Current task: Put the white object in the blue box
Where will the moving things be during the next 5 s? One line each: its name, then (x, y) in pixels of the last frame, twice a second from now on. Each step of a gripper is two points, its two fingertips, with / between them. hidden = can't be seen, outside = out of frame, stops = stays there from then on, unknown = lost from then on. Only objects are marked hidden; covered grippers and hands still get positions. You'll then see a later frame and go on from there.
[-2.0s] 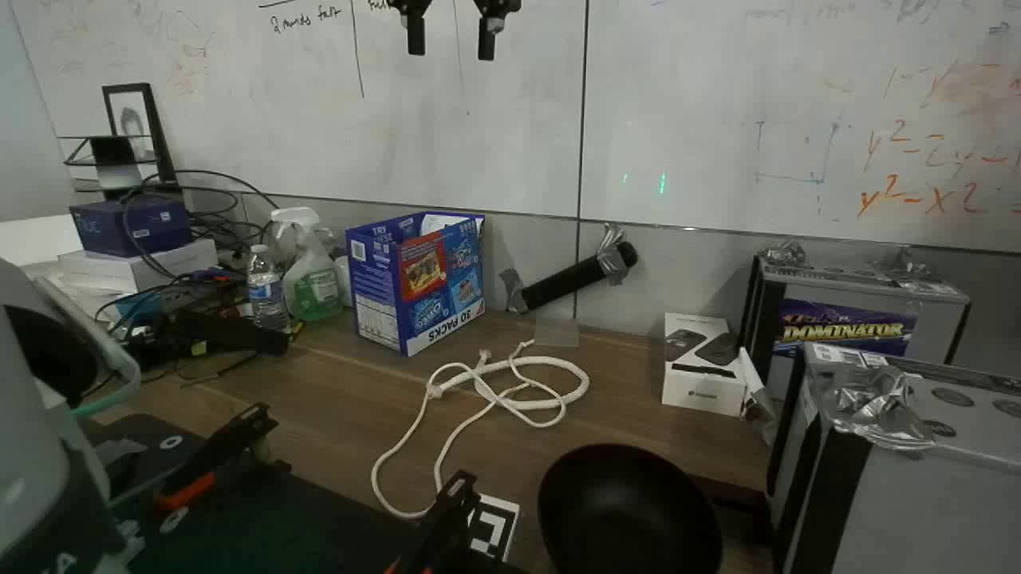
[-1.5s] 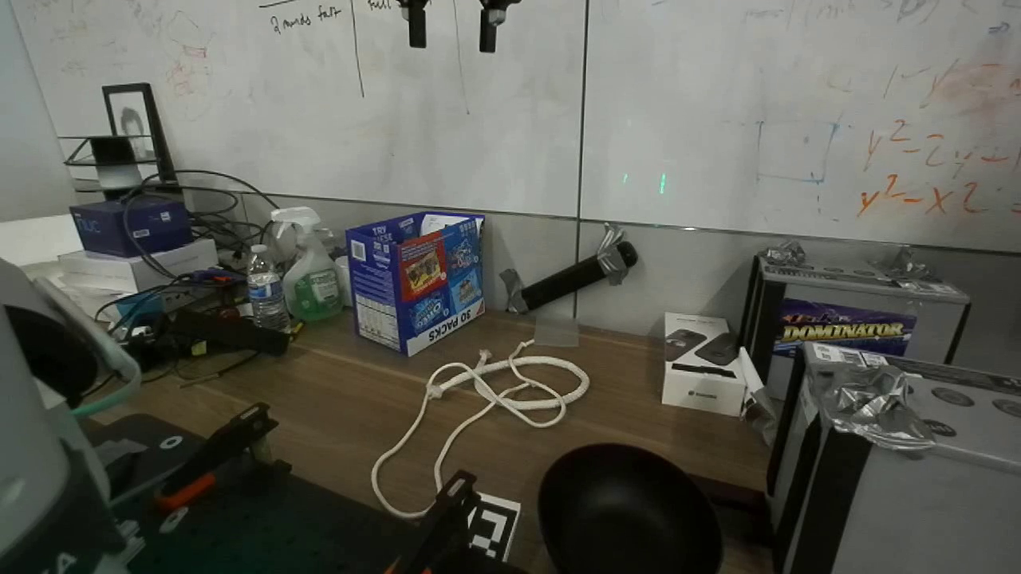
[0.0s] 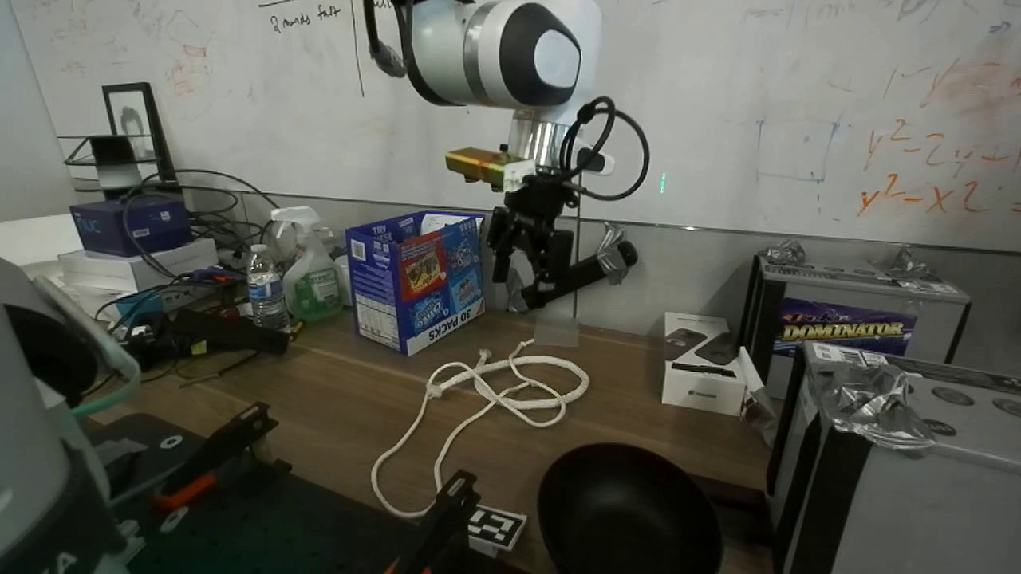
white rope: (483, 408) (483, 408) (483, 408) (483, 408) (483, 408) (483, 408) (483, 408) (483, 406) (480, 398) (478, 390) (483, 350)
gripper: (536, 305)/(500, 283) (501, 364)/(483, 332) (501, 396)/(490, 361) (506, 411)/(497, 377) (507, 418)/(499, 385) (507, 421)/(498, 388) (508, 422)/(499, 390) (508, 421)/(501, 397) (508, 410)/(507, 404) (519, 388)/(517, 384) (529, 307)/(527, 304)

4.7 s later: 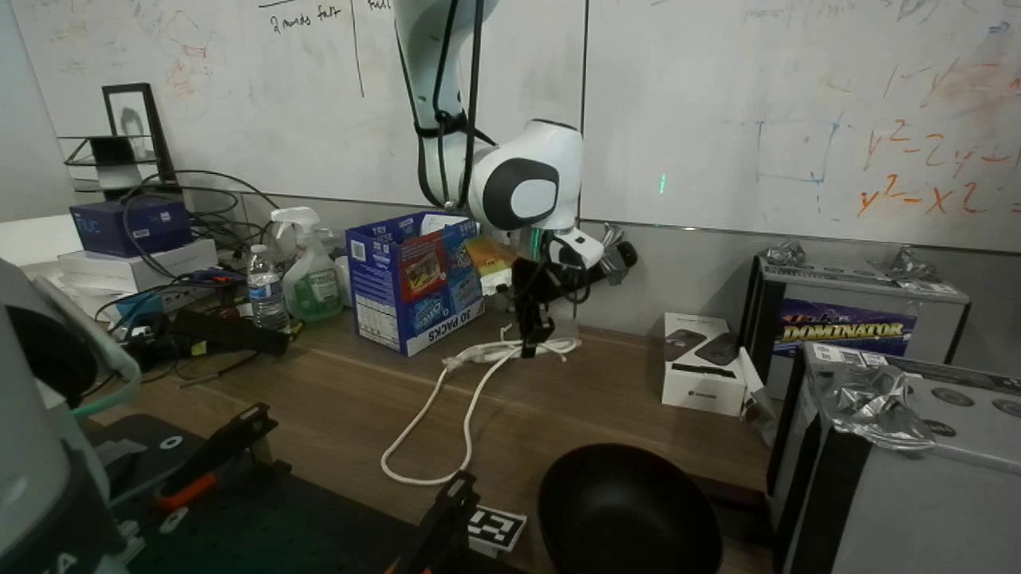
white rope: (477, 386) (489, 319) (469, 256) (432, 218) (414, 212) (422, 220) (437, 230) (442, 239) (440, 247) (442, 255) (448, 264)
gripper: (528, 354)/(526, 351) (516, 258)/(513, 255) (464, 174)/(461, 172) (411, 137)/(408, 135) (370, 139)/(367, 138) (378, 157)/(375, 156) (419, 164)/(416, 163) (435, 159)/(432, 158) (427, 176)/(424, 175) (401, 214)/(398, 214) (404, 254)/(400, 254)

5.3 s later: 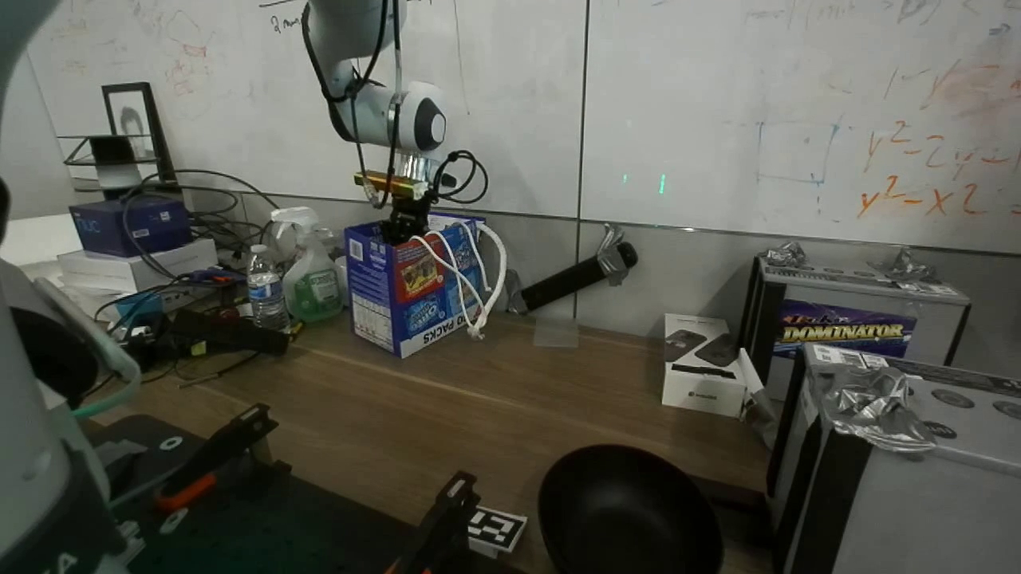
gripper: (406, 272)/(402, 271) (392, 266)/(388, 265) (384, 276)/(380, 275) (384, 283)/(381, 281) (394, 278)/(373, 272) (404, 263)/(369, 254) (413, 218)/(379, 208) (438, 183)/(404, 176) (461, 210)/(429, 204) (483, 199)/(461, 189) (517, 169)/(502, 158)

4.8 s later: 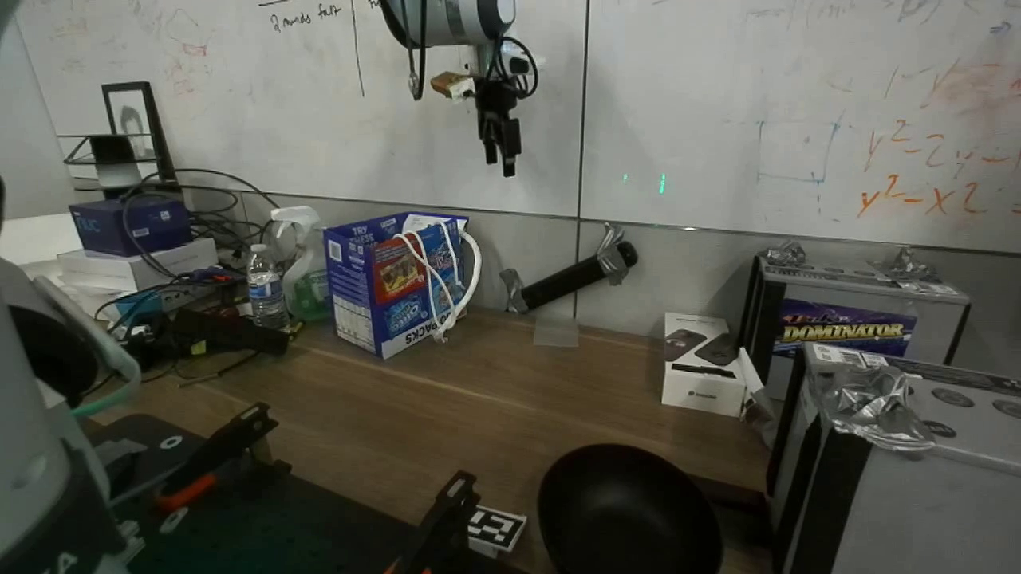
gripper: (507, 178)/(490, 167) (504, 179)/(496, 167) (453, 232)/(459, 218) (427, 262)/(441, 243) (429, 265)/(443, 240) (417, 281)/(431, 254) (417, 281)/(427, 254) (431, 281)/(435, 254) (443, 275)/(440, 250) (455, 276)/(449, 253) (441, 293)/(438, 270)

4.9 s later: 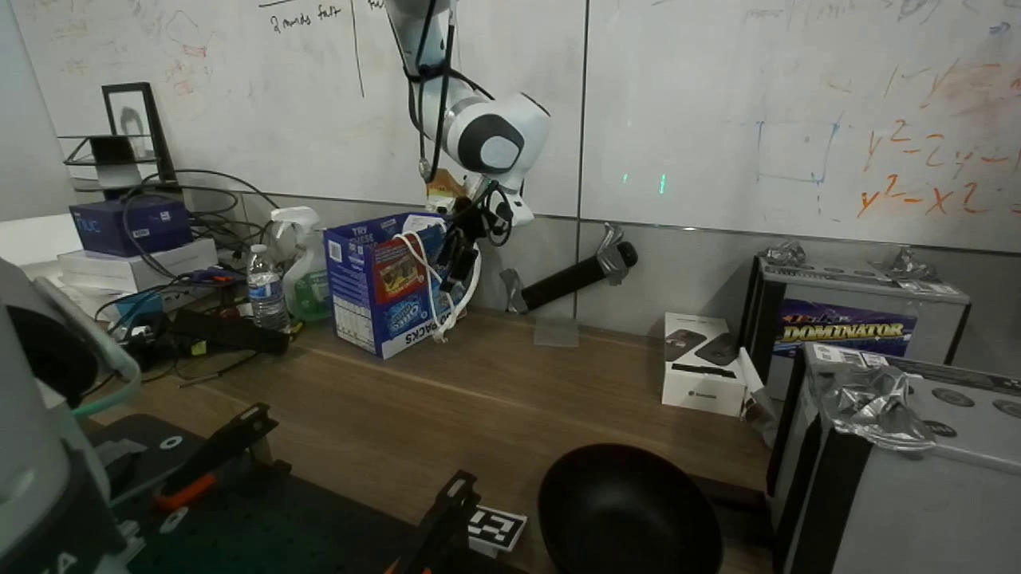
white rope: (434, 269) (431, 269) (428, 269) (428, 269) (428, 269) (428, 269) (428, 269) (425, 264) (421, 254) (409, 245) (395, 235)
gripper: (445, 290)/(441, 267) (432, 295)/(431, 271) (423, 298)/(429, 276) (426, 294)/(440, 274) (428, 293)/(447, 274) (422, 301)/(445, 284) (421, 306)/(436, 295) (421, 295)/(422, 294) (414, 257)/(415, 256) (397, 213)/(397, 212) (349, 203)/(350, 202)

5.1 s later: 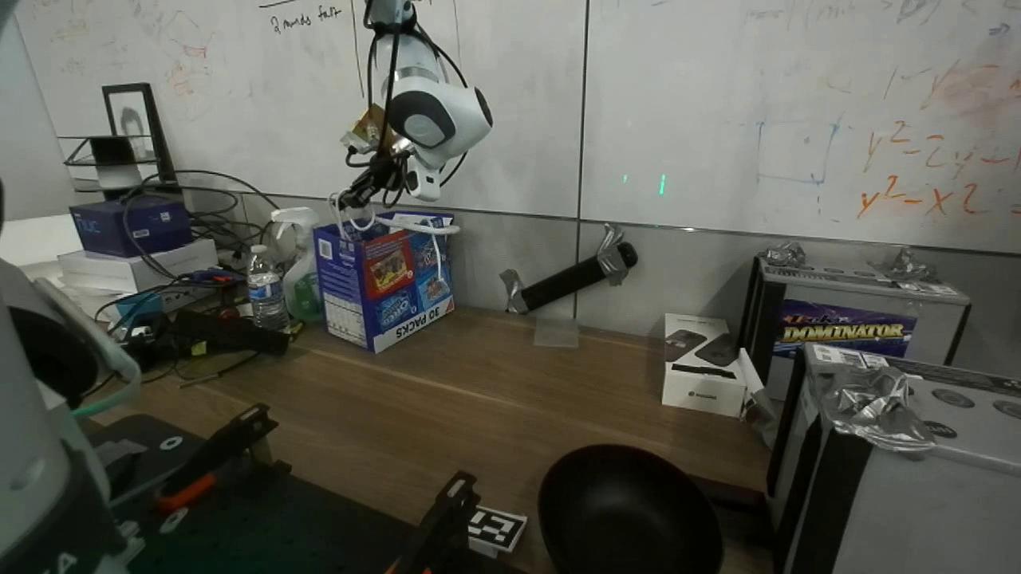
white rope: (391, 233) (387, 241) (381, 244) (367, 244) (366, 242) (367, 238) (371, 228) (377, 226) (378, 239) stops
blue cardboard snack box: (385, 279) (382, 279) (377, 281) (362, 284) (356, 286) stops
gripper: (339, 208)/(339, 207) (328, 246)/(328, 245) (321, 263)/(323, 258) (315, 274)/(317, 256) (310, 265)/(305, 241) (315, 233)/(305, 210) (338, 195)/(319, 175) (365, 181)/(338, 161) (300, 189)/(268, 168) (327, 187)/(289, 173) (393, 204)/(357, 190)

